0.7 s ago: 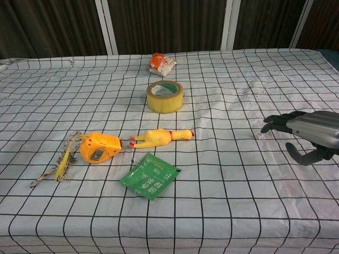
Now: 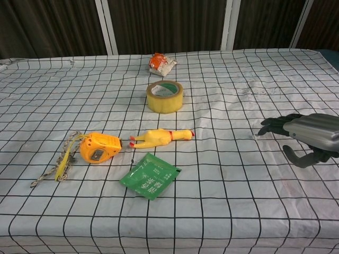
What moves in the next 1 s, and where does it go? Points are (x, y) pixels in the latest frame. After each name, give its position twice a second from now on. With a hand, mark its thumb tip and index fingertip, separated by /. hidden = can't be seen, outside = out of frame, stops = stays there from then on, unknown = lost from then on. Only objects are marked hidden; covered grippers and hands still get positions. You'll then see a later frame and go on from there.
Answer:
robot hand: (285, 147)/(258, 134) (296, 150)/(267, 137) outside

